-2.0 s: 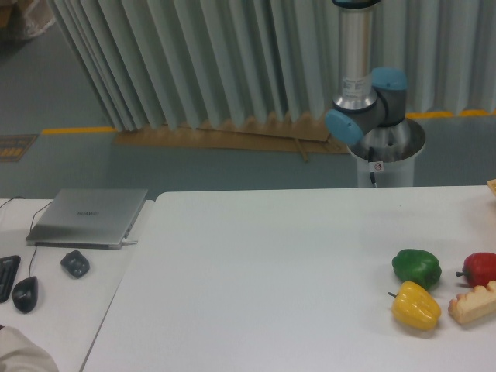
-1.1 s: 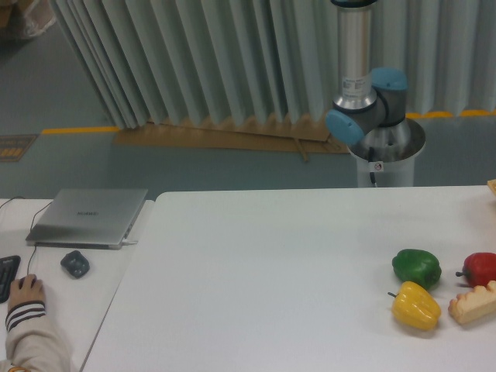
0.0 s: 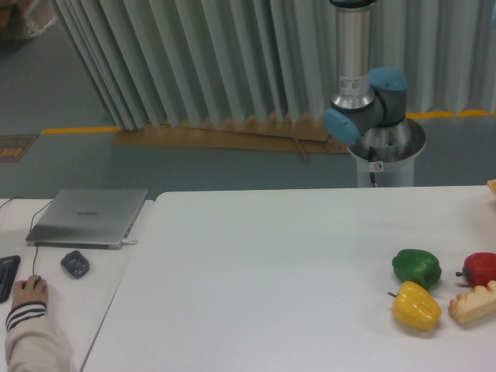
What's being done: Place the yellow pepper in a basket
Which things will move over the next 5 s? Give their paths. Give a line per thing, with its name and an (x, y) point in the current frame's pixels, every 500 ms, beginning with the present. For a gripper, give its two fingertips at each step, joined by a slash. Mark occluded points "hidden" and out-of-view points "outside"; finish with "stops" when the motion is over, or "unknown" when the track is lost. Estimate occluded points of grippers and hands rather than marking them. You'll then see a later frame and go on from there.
gripper: outside outside outside outside/(483, 191) outside/(448, 219) (474, 241)/(448, 213) (452, 270)/(443, 234) (401, 305)/(400, 266) (399, 312)/(401, 273) (411, 318)/(413, 278) (410, 322)/(412, 282)

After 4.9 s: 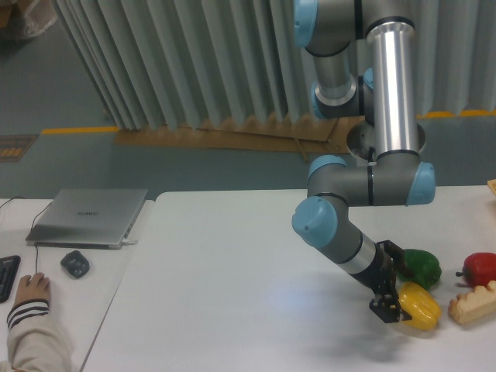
yellow pepper: (416, 307) (416, 307) (418, 294) (419, 282) (440, 258) hidden hidden hidden hidden hidden hidden
gripper: (411, 322)/(412, 282) (412, 326)/(413, 286) (418, 311)/(418, 305) (416, 296)/(415, 295) (435, 257)/(434, 255) outside outside outside outside outside outside

